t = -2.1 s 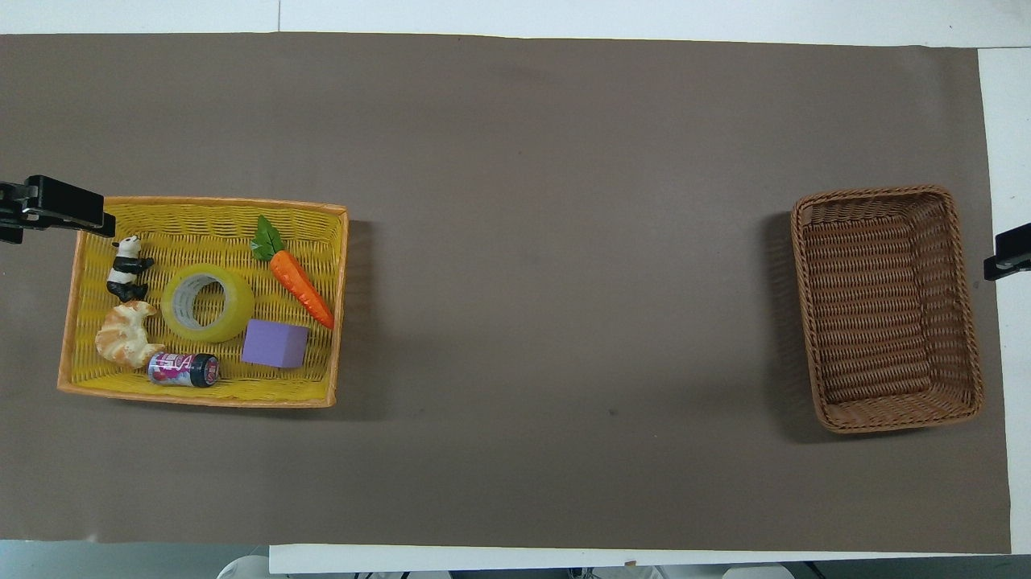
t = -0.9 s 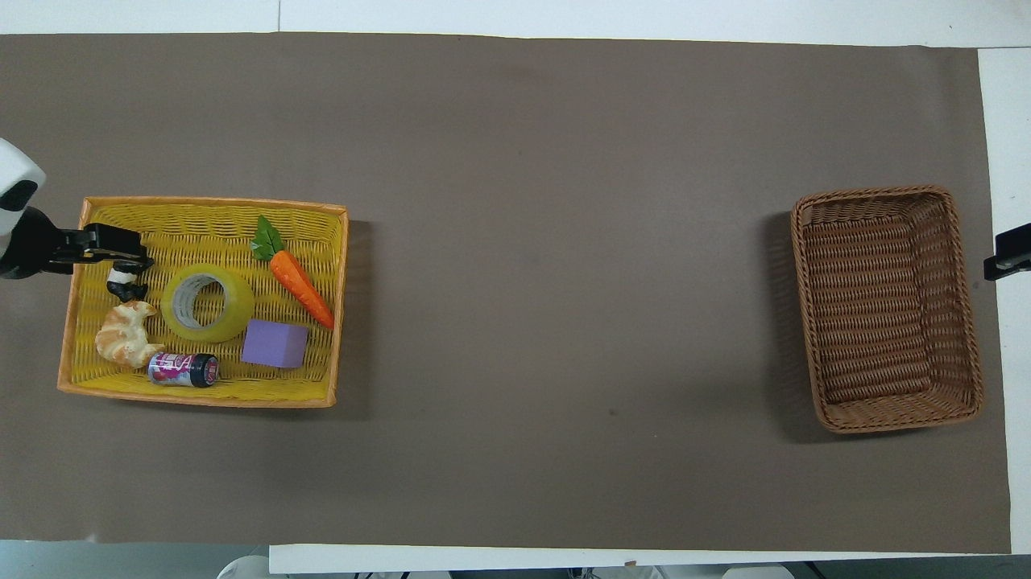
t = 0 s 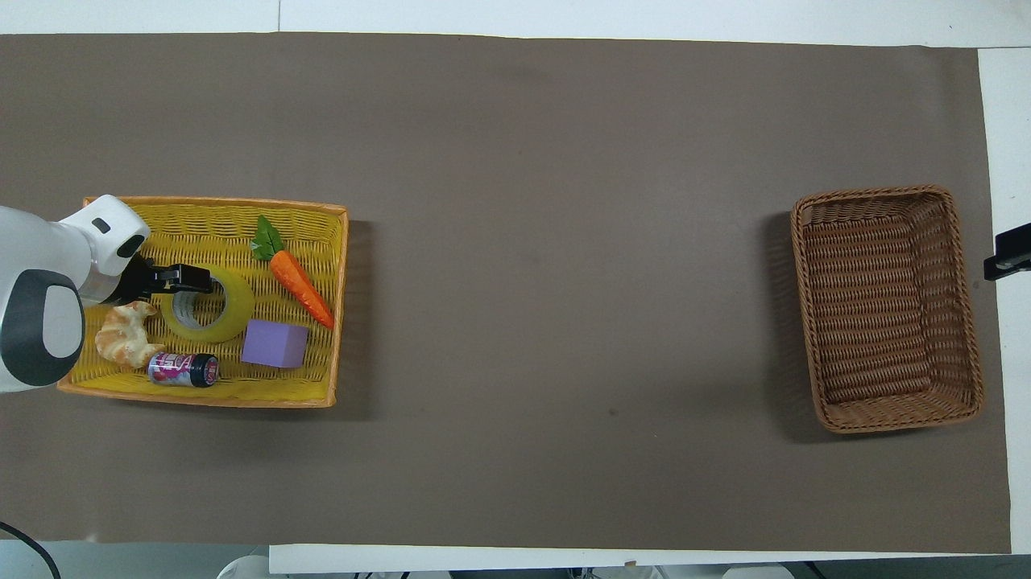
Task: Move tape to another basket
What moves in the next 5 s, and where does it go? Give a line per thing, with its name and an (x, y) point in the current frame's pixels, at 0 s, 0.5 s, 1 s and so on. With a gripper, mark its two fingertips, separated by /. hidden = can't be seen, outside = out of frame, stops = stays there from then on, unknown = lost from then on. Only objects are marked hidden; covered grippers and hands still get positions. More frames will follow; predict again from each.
yellow tape roll: (208, 302) (208, 302) (212, 300) (238, 260) (275, 198) (413, 182) (433, 188) (434, 187) (443, 188) (459, 196) (467, 203)
robot's left gripper: (204, 283)/(148, 289) (206, 291)/(156, 296) (193, 300)/(178, 301) (183, 286)/(169, 288) (230, 199)/(215, 202) (400, 195)/(385, 199) (407, 197)/(392, 202) (409, 196)/(395, 200) (413, 194)/(399, 198) (438, 204)/(424, 207) (441, 207)/(427, 209)
robot's right gripper: outside/(993, 270) outside/(993, 270) outside/(993, 270) outside/(993, 270) outside/(993, 270) outside/(989, 270) (1014, 282)/(938, 274) (917, 263)/(877, 253) (762, 215)/(739, 202) (649, 182)/(623, 164) (594, 193)/(560, 181)

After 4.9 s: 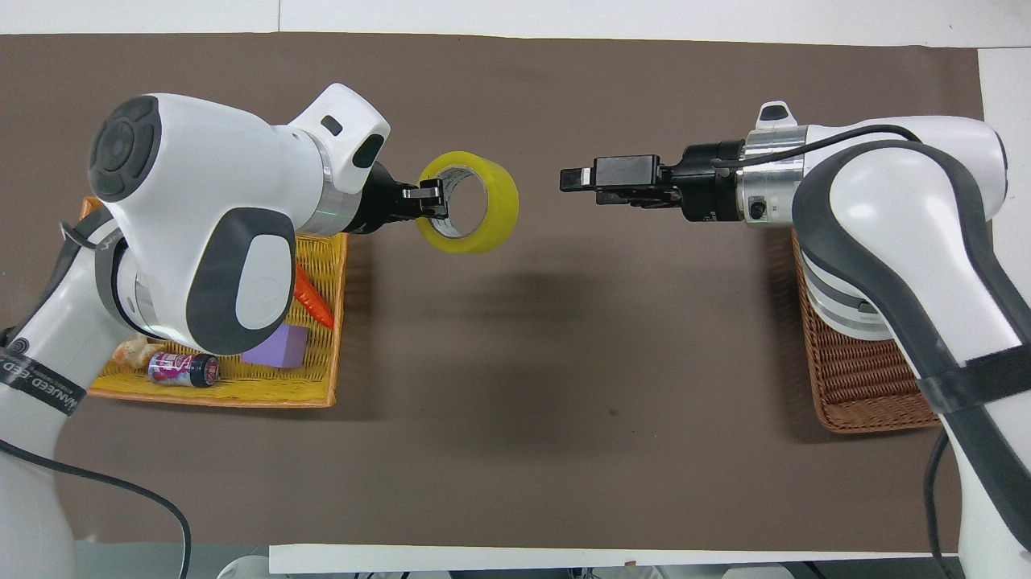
yellow tape roll: (467, 203) (467, 207) (467, 207) (467, 207) (467, 208) (466, 209) (471, 206) (582, 180) (830, 273) (882, 321) (874, 327)
robot's left gripper: (441, 207)/(427, 209) (442, 212)/(427, 214) (441, 212)/(427, 215) (441, 212)/(427, 215) (441, 213)/(427, 215) (441, 213)/(427, 216) (450, 211)/(404, 220) (264, 207)/(199, 222) (104, 220)/(31, 229) (88, 220)/(15, 230) (61, 234)/outside
robot's right gripper: (596, 194)/(563, 181) (546, 197)/(509, 182) (530, 203)/(492, 187) (519, 206)/(480, 192) (512, 204)/(480, 193) (505, 203)/(481, 195) (508, 202)/(485, 194) (628, 177)/(616, 163) (879, 265)/(878, 259) (911, 315)/(913, 315) (892, 315)/(890, 315)

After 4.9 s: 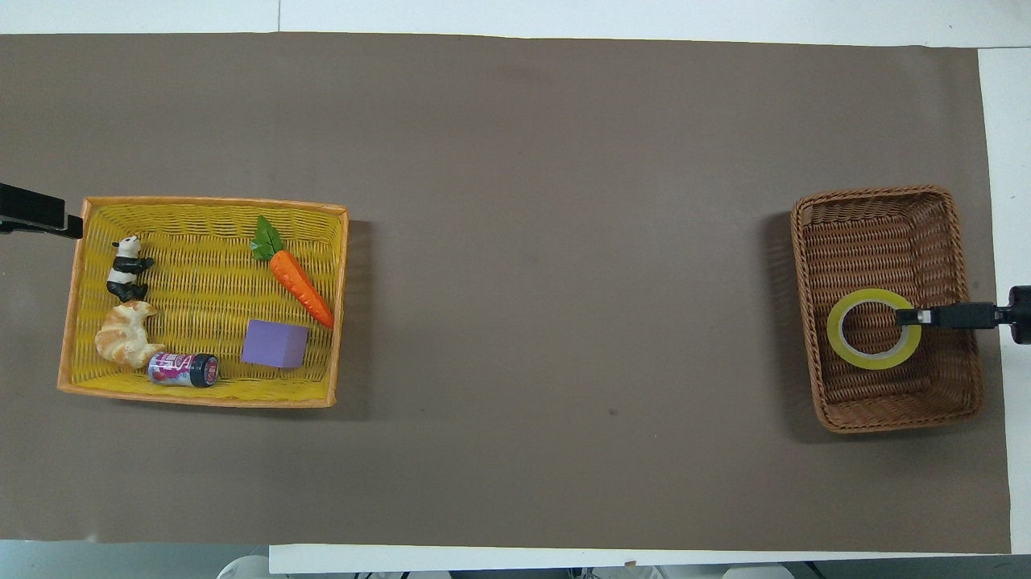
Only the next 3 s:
robot's left gripper: (70, 228)/outside (65, 236)/outside (57, 235)/outside (85, 234)/outside (95, 233)/(7, 230) (87, 232)/outside (73, 232)/outside
robot's right gripper: (895, 315)/(894, 315) (905, 311)/(901, 314) (967, 282)/(946, 292) (1008, 250)/(953, 257) outside/(990, 281) outside/(969, 272) outside/(989, 253)

